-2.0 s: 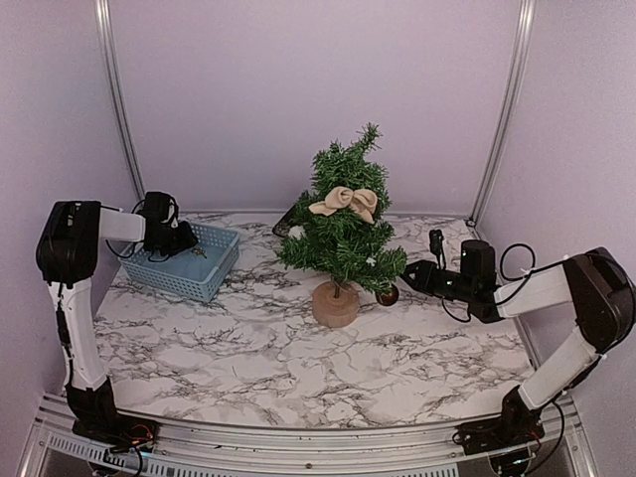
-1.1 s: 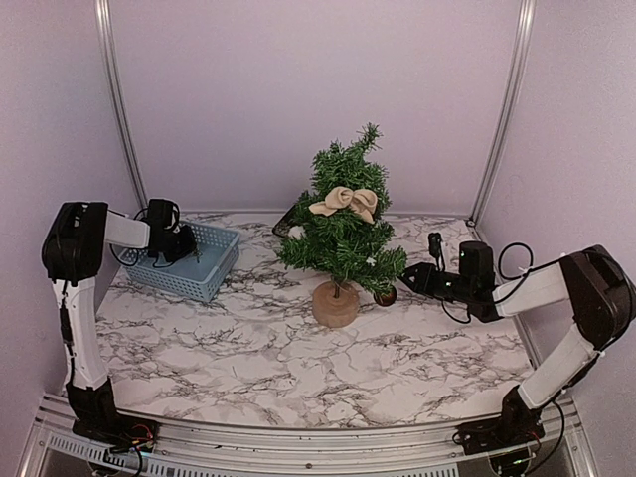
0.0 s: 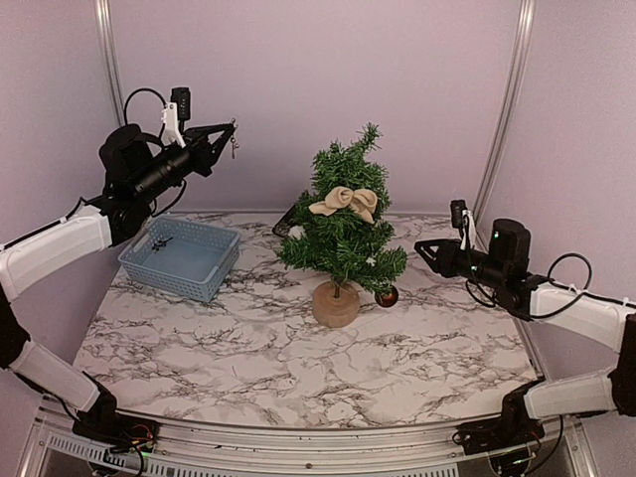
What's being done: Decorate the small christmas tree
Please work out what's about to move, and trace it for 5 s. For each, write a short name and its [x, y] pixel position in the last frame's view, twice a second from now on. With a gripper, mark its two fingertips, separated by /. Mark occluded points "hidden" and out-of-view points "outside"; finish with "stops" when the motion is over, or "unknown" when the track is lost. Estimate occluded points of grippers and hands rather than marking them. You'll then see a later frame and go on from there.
gold berry sprig: [234, 138] [295, 138] [336, 142] [334, 151] stops
red berry sprig: [161, 243] [161, 243] [161, 243] hidden hidden hidden [161, 243] [160, 243] [157, 245] [158, 251] [169, 260]
robot's left gripper: [232, 128]/[233, 128] [327, 120]/[328, 121] [335, 140]/[335, 140] [324, 147]/[333, 155] [263, 126]/[283, 134] [160, 187]/[182, 181] [158, 230]/[178, 229] [158, 229]/[177, 231] [156, 238]/[177, 240] [157, 245]/[175, 245] [175, 260]/[183, 260]

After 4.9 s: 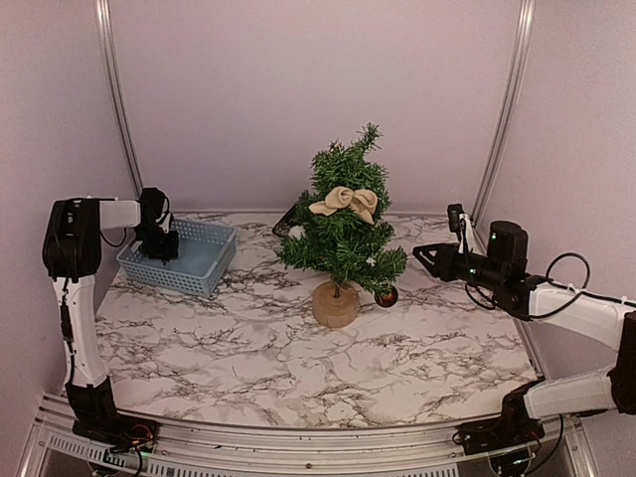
red berry sprig: [164, 259] [183, 262] [183, 262] [182, 262] [181, 261] [180, 256] [181, 245] [183, 233] [198, 225] [218, 218] [227, 229]
robot's left gripper: [166, 257]/[177, 256] [187, 249]/[199, 249] [174, 256]/[187, 255] [182, 269]/[193, 267] [176, 259]/[191, 257] [175, 250]/[190, 249] [184, 260]/[186, 260] [183, 248]/[184, 248] [188, 196]/[189, 196] [215, 206]/[215, 205] [223, 217]/[223, 217]
robot's right gripper: [415, 251]/[423, 250] [415, 250]/[423, 249] [415, 250]/[423, 249] [415, 249]/[424, 249] [415, 250]/[424, 249] [415, 250]/[424, 249] [415, 250]/[423, 249] [416, 240]/[424, 239] [421, 214]/[431, 210] [385, 211]/[398, 193] [301, 260]/[314, 226]

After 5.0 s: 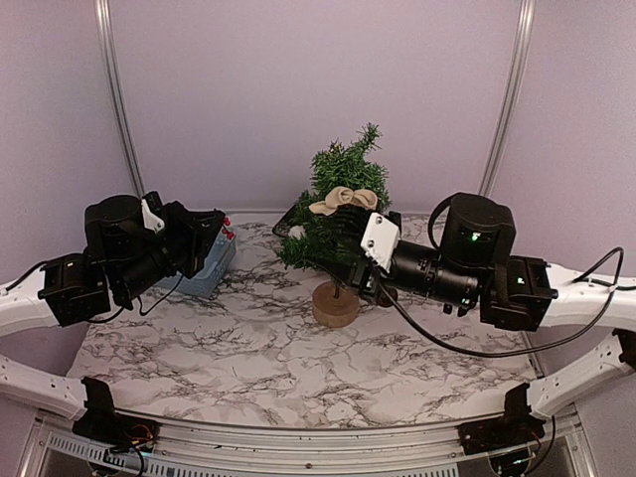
red berry sprig: [227, 229] [240, 236] [249, 235] [252, 234] [259, 235] [290, 247] [293, 309] [291, 325] [292, 327] [294, 319] [295, 314]
robot's left gripper: [223, 217]/[223, 216] [236, 225]/[236, 225] [248, 224]/[248, 223] [252, 226]/[252, 225] [238, 230]/[242, 208] [183, 189]/[206, 189] [277, 277]/[283, 299] [298, 308]/[299, 319] [301, 318]/[301, 320] [297, 313]/[297, 322] [293, 309]/[294, 319]
robot's right gripper: [307, 256]/[320, 222] [266, 277]/[274, 251] [259, 258]/[266, 241] [258, 245]/[261, 240] [263, 242]/[263, 242] [304, 246]/[304, 246] [307, 310]/[307, 310] [303, 323]/[303, 322] [304, 325]/[304, 325] [304, 324]/[304, 324] [304, 313]/[304, 313]

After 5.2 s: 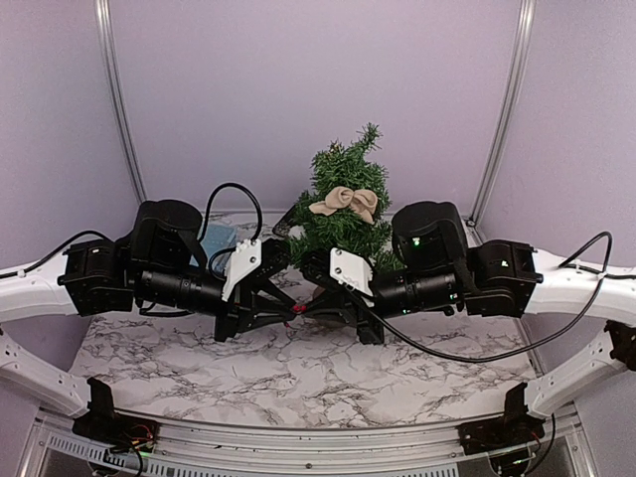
red berry sprig: [294, 314] [291, 296] [285, 254] [280, 226] [282, 229] [283, 246] [289, 264] [294, 261] [296, 235] [299, 208] [306, 217]
robot's left gripper: [294, 308]/[295, 317] [297, 313]/[297, 313] [283, 247]/[283, 247] [276, 217]/[276, 218] [280, 219]/[280, 220] [255, 227]/[262, 238] [277, 250]/[284, 262] [284, 263]/[285, 263] [263, 228]/[263, 228] [285, 197]/[286, 197] [303, 212]/[303, 212]
robot's right gripper: [304, 314]/[304, 314] [304, 320]/[305, 304] [305, 288]/[318, 258] [285, 273]/[295, 253] [289, 253]/[289, 252] [295, 272]/[296, 271] [303, 292]/[303, 291] [305, 291]/[305, 290] [312, 295]/[328, 261] [361, 255]/[384, 228] [365, 252]/[388, 226]

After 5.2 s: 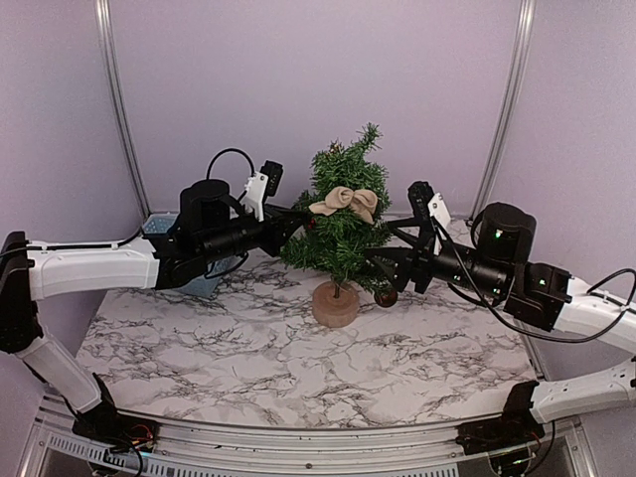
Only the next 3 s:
red berry sprig: [310, 225] [300, 227] [305, 227] [307, 230] [305, 235] [300, 235] [299, 236]
robot's left gripper: [305, 217]/[305, 217] [294, 219]/[294, 219] [301, 218]/[302, 218] [306, 227]/[306, 227] [306, 228]/[310, 231] [296, 214]/[308, 224] [237, 183]/[272, 195]

